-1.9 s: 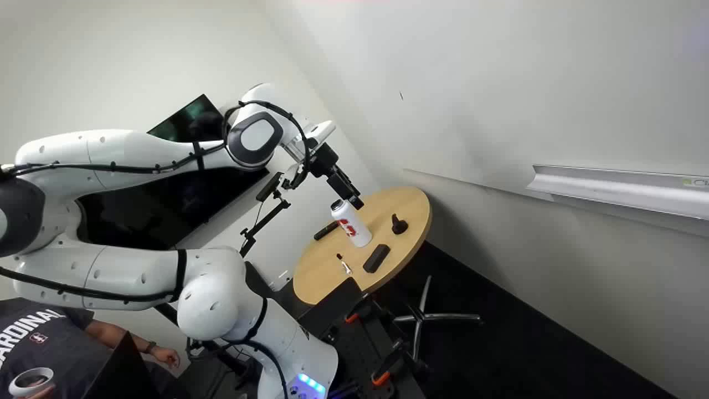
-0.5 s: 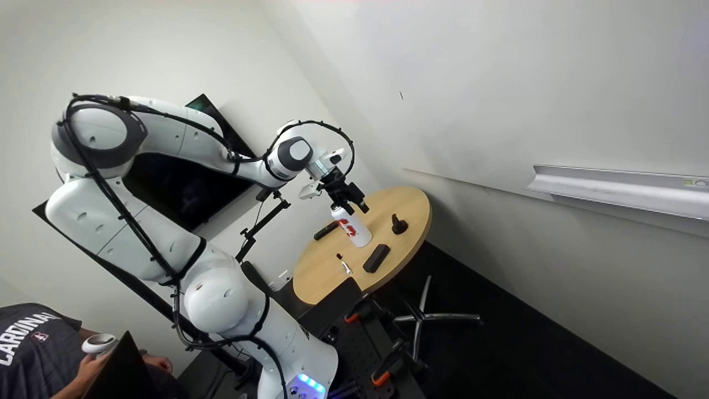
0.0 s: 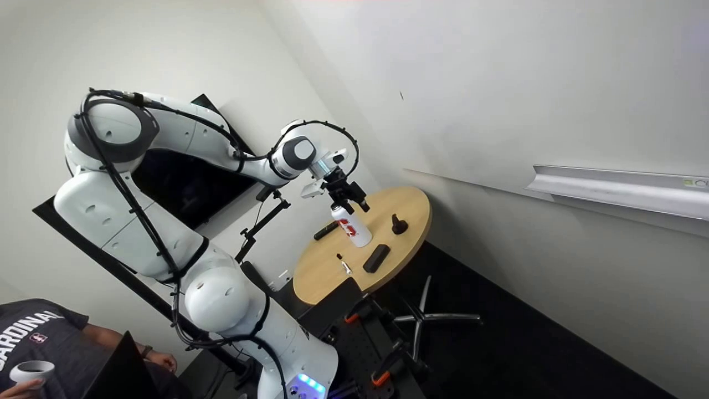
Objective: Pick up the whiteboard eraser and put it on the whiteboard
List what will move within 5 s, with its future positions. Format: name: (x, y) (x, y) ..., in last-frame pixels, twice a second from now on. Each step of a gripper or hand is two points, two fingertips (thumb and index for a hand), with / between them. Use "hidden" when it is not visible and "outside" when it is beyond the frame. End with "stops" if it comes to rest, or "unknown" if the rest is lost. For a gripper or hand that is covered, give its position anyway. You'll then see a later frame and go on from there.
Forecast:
black whiteboard eraser: (377, 258) (377, 258) (377, 258) (377, 258) (379, 255) (388, 241) (397, 228) (405, 214) (412, 199) (440, 180) (469, 160)
hand on the left: (22, 382)/(43, 381) (38, 387)/(58, 385) (50, 380)/(70, 379) (59, 372)/(79, 371) (62, 371)/(81, 370) outside outside outside (41, 369)/(67, 356) outside outside
gripper: (368, 210)/(353, 212) (378, 221)/(362, 223) (383, 240)/(367, 239) (381, 253)/(365, 251) (384, 254)/(369, 251) (384, 254)/(376, 253) (399, 234)/(391, 234) (417, 197)/(410, 198) (417, 194)/(411, 195) (452, 164)/(446, 163) (474, 151)/(465, 150)

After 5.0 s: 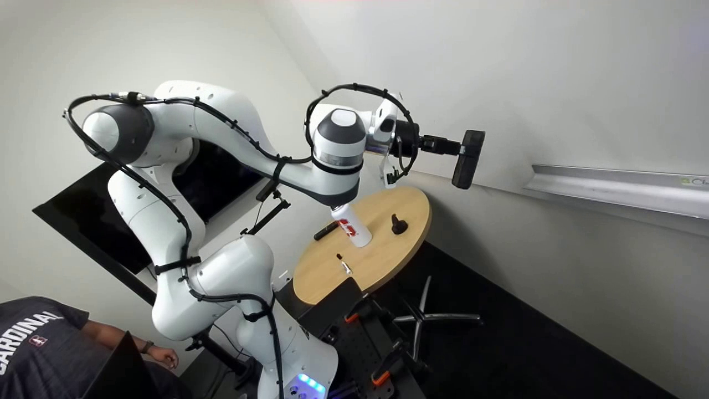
black whiteboard eraser: (469, 160) (469, 158) (487, 134) (494, 128) (491, 124) (500, 133) (513, 152) (516, 152) (536, 148) (552, 152) (568, 158)
gripper: (474, 151)/(465, 150) (473, 150)/(464, 150) (497, 118)/(485, 124) (503, 113)/(487, 121) (499, 111)/(481, 118) (506, 117)/(487, 123) (525, 142)/(503, 146) (527, 141)/(505, 145) (547, 138)/(522, 139) (581, 134)/(553, 134) (592, 147)/(563, 147)

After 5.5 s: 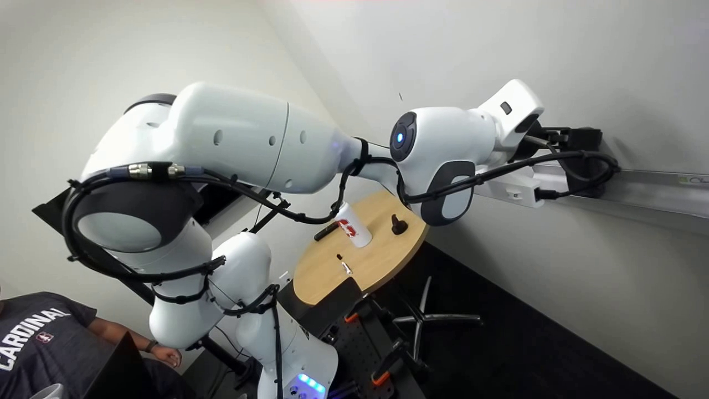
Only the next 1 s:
gripper: (599, 138)/(550, 139) (592, 125)/(544, 131) (515, 174)/(478, 174)

